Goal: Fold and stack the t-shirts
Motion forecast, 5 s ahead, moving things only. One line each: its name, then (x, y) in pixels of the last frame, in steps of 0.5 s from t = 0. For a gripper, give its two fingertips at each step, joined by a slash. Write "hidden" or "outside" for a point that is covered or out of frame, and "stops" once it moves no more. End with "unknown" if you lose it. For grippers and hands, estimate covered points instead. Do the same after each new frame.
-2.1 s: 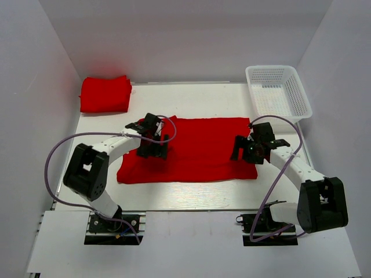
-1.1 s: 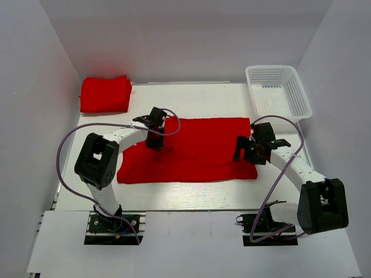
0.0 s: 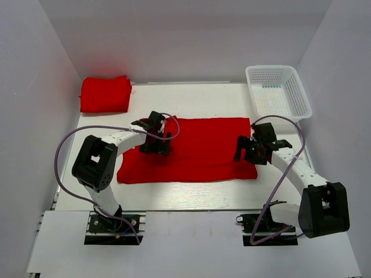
robot's left gripper: (149, 153)/(166, 155) (151, 151)/(165, 152) (157, 147)/(161, 148) (160, 140)/(163, 141) (168, 125)/(176, 128) (168, 111)/(184, 116) (161, 135)/(177, 138) (161, 130)/(176, 133) (156, 120)/(172, 123) (145, 105)/(162, 107) (145, 113)/(158, 116)
robot's right gripper: (234, 159)/(251, 162) (234, 160)/(251, 163) (234, 160)/(251, 163) (234, 161)/(251, 164) (234, 161)/(251, 164) (234, 157)/(250, 160) (234, 155)/(250, 157) (234, 157)/(251, 158) (236, 156)/(254, 157) (234, 131)/(252, 133) (232, 126)/(250, 128)

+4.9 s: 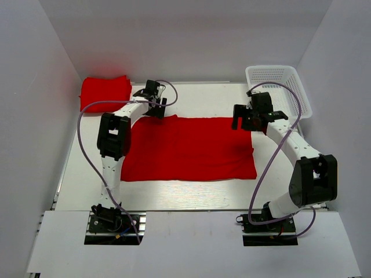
red t-shirt: (187, 149) (187, 149) (186, 149) (182, 144) (182, 144) (182, 144) (182, 144) (182, 144) (182, 147) (183, 153) (182, 155)
robot's left gripper: (144, 114)/(159, 117) (151, 116)/(153, 116) (149, 118)/(149, 118) (150, 104)/(150, 104) (150, 103)/(150, 103) (149, 103)/(149, 103) (148, 104)/(148, 104) (147, 107)/(147, 107) (141, 113)/(141, 113) (138, 134)/(138, 134) (136, 149)/(136, 149)
robot's right gripper: (232, 126)/(250, 128) (233, 128)/(250, 129) (230, 115)/(247, 118) (227, 113)/(243, 116) (228, 110)/(243, 113) (230, 113)/(245, 116) (238, 114)/(238, 114) (239, 117)/(239, 117) (241, 124)/(241, 124) (243, 132)/(243, 132) (243, 146)/(243, 146)

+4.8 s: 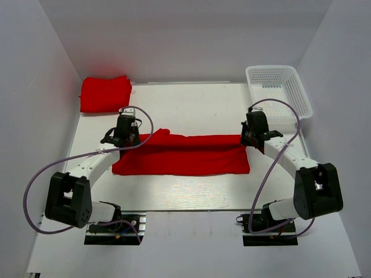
robot's left gripper: (136, 140)/(136, 140) (127, 158)/(143, 154) (130, 138)/(148, 133) (143, 131)/(160, 128) (155, 132)/(163, 132) (161, 130)/(161, 130) (162, 111)/(162, 111) (160, 152)/(168, 156) (149, 131)/(166, 132) (149, 141)/(158, 141) (150, 134)/(150, 134)
robot's right gripper: (243, 140)/(243, 140) (234, 149)/(251, 151) (226, 135)/(242, 136) (218, 147)/(234, 148) (219, 148)/(235, 150) (221, 148)/(237, 150) stops

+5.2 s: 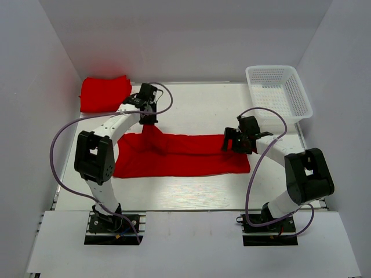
robot's left gripper: (151, 124)/(151, 124) (155, 100)/(155, 100) (141, 137)/(141, 137) (127, 174)/(145, 168) (126, 153)/(143, 147) (138, 154)/(152, 152) (142, 152)/(151, 151) (138, 153)/(149, 151) (147, 151)/(147, 151) (139, 149)/(155, 147) (138, 150)/(152, 149)

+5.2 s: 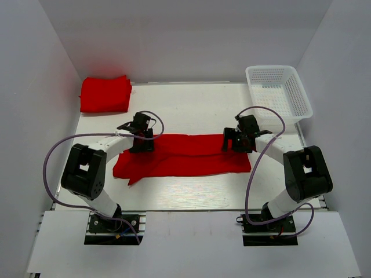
robot's left gripper: (138, 152)/(151, 151) (146, 152)/(146, 152) (150, 143)/(150, 143) (137, 150)/(155, 149) (137, 155)/(153, 154) (143, 154)/(148, 153) (147, 149)/(147, 149) (148, 145)/(149, 145) (136, 151)/(153, 150) (139, 155)/(150, 154) (146, 154)/(146, 154)

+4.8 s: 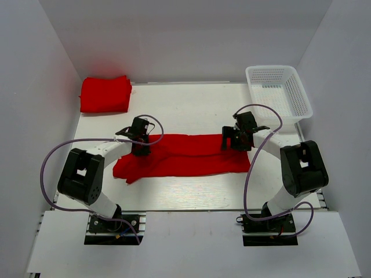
red t-shirt: (181, 156) (181, 155) (181, 155) (182, 155) (183, 152) (188, 142) (192, 136) stops
robot's left gripper: (146, 154)/(146, 154) (149, 148)/(149, 148) (160, 145)/(160, 145) (144, 126)/(162, 128) (137, 148)/(155, 146) (150, 121)/(166, 119) (189, 93)/(200, 95) (195, 92)/(206, 93) (176, 61)/(193, 63) (155, 164)/(171, 163) (157, 184)/(172, 185)
robot's right gripper: (222, 149)/(238, 150) (222, 149)/(238, 150) (222, 149)/(238, 150) (223, 150)/(239, 151) (223, 147)/(240, 147) (219, 152)/(235, 151) (189, 184)/(197, 175) (181, 185)/(189, 174) (188, 168)/(201, 158) (203, 181)/(220, 181) (200, 189)/(216, 190)

